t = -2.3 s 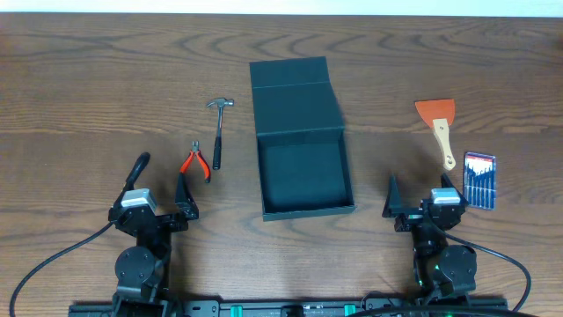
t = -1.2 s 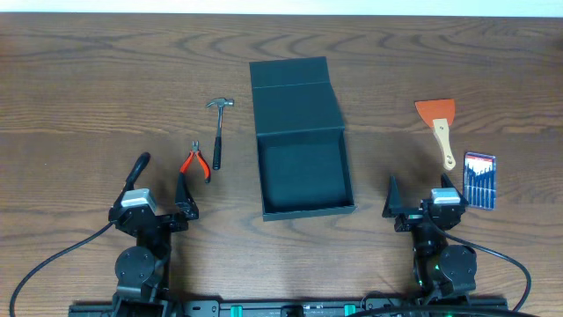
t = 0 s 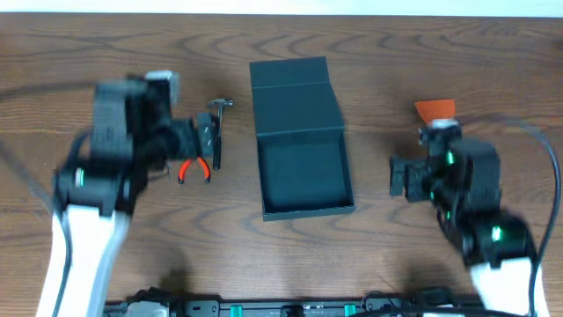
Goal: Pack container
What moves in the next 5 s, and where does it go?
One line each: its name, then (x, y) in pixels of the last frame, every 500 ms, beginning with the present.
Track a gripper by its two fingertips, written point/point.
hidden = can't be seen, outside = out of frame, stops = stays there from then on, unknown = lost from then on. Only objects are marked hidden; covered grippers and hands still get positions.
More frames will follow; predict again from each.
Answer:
robot's left gripper: (169, 121)/(217, 120) (186, 113)/(230, 113) (177, 45)/(218, 72) (192, 59)/(219, 89) (198, 79)/(223, 106) (202, 73)/(227, 101) (207, 91)/(230, 116) (209, 93)/(231, 117) (208, 97)/(230, 121) (209, 99)/(231, 122) (208, 101)/(225, 120)

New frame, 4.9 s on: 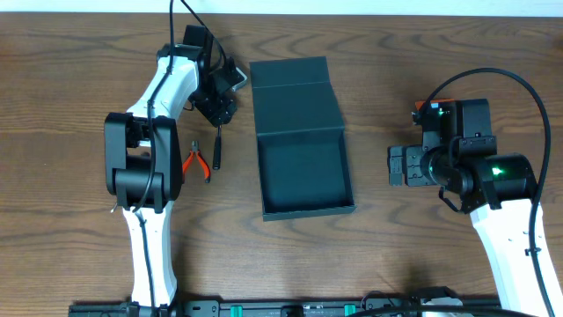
small claw hammer: (218, 133) (213, 136) (208, 138) (203, 141) (203, 148) (208, 147) (205, 147) (194, 152) stops
red-handled pliers: (194, 163) (189, 163) (184, 162) (179, 162) (172, 161) stops
robot's left gripper: (208, 100)/(226, 121) (207, 105)/(221, 121) (208, 108)/(219, 122) (208, 111)/(217, 121) (209, 116)/(218, 124) (220, 114)/(227, 123) (215, 112)/(223, 119) (216, 98)/(225, 105) (193, 79)/(226, 104) (188, 94)/(215, 120) (195, 107)/(218, 132)
robot's right gripper: (389, 161)/(438, 157) (389, 161)/(438, 157) (389, 161)/(438, 157) (389, 161)/(438, 157) (389, 161)/(438, 157) (389, 161)/(438, 157) (389, 163)/(438, 159) (390, 170)/(438, 166) (390, 174)/(439, 169) stops

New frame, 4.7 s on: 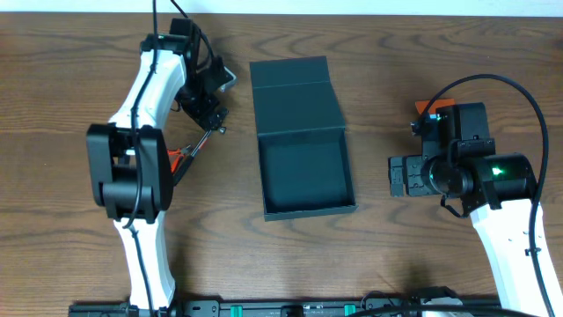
small claw hammer: (194, 152) (194, 152) (194, 152) (194, 152) (194, 152) (194, 152) (200, 157) (204, 161) (207, 162) (211, 164) (215, 165)
robot's left gripper: (193, 102)/(217, 128) (196, 107)/(218, 132) (196, 111)/(217, 136) (196, 114)/(216, 138) (199, 118)/(212, 135) (203, 121)/(213, 134) (211, 124)/(217, 133) (213, 127)/(218, 134) stops

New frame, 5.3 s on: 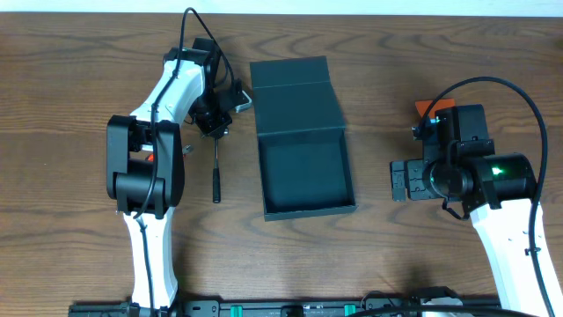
small claw hammer: (216, 165) (219, 163) (220, 163) (221, 165) (220, 171) (218, 169) (246, 168) (281, 169) (315, 156) (311, 158) (307, 164)
robot's left gripper: (215, 131)/(218, 135) (215, 129)/(218, 133) (216, 129)/(218, 132) (216, 130)/(218, 133) (214, 137)/(216, 140) (210, 134)/(212, 137) (200, 132)/(203, 135) (253, 132)/(256, 134) (280, 124)/(284, 125) (280, 132)/(284, 133) (278, 139)/(282, 140)
robot's right gripper: (393, 180)/(442, 176) (394, 181)/(443, 177) (394, 181)/(443, 177) (394, 182)/(443, 178) (394, 182)/(443, 178) (394, 182)/(443, 178) (394, 186)/(443, 182) (434, 177)/(484, 194) (448, 181)/(494, 204) stops

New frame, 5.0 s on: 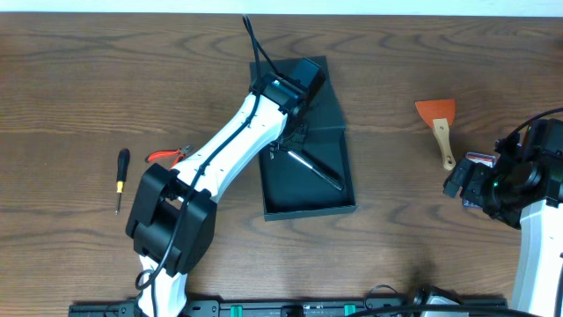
small claw hammer: (307, 164) (298, 173) (288, 182) stops
robot's left gripper: (278, 139)/(282, 140) (269, 151)/(273, 152) (254, 147)/(289, 157) (250, 147)/(287, 161) (178, 129)/(229, 136) (97, 134)/(150, 119) (85, 123)/(137, 107) stops
robot's right gripper: (447, 183)/(492, 206) (446, 183)/(492, 205) (446, 183)/(492, 205) (447, 183)/(492, 205) (440, 162)/(488, 176) (444, 111)/(492, 113) (433, 136)/(475, 135) (429, 149)/(465, 147) (431, 152)/(463, 150) (433, 151)/(462, 149) (437, 150)/(447, 149)

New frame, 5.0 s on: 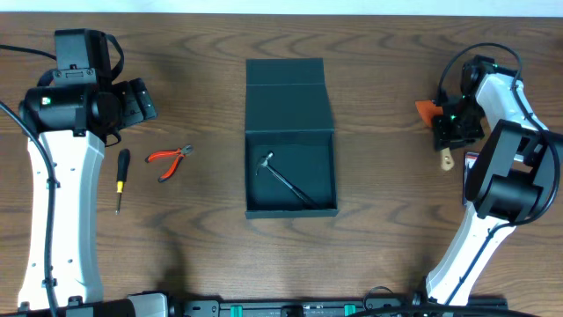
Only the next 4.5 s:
small claw hammer: (288, 182) (288, 182) (288, 182) (288, 182) (288, 182) (288, 182) (288, 182) (288, 182) (291, 174) (292, 172)
dark box with hinged lid: (290, 139) (290, 139) (290, 139) (290, 139) (290, 139) (290, 139) (290, 139) (290, 139) (298, 133) (300, 131)
orange scraper with wooden handle: (438, 130) (432, 132) (406, 118) (338, 109) (301, 141) (288, 161) (285, 166) (281, 167) (291, 155) (295, 159)
robot's right gripper: (437, 150)/(447, 149) (438, 150)/(444, 150) (414, 133)/(420, 132) (350, 134)/(354, 128) (318, 157)/(320, 151) (305, 179)/(307, 173) (306, 182)/(307, 177) (302, 180)/(304, 175) (312, 169)/(314, 164) (308, 180)/(322, 151)

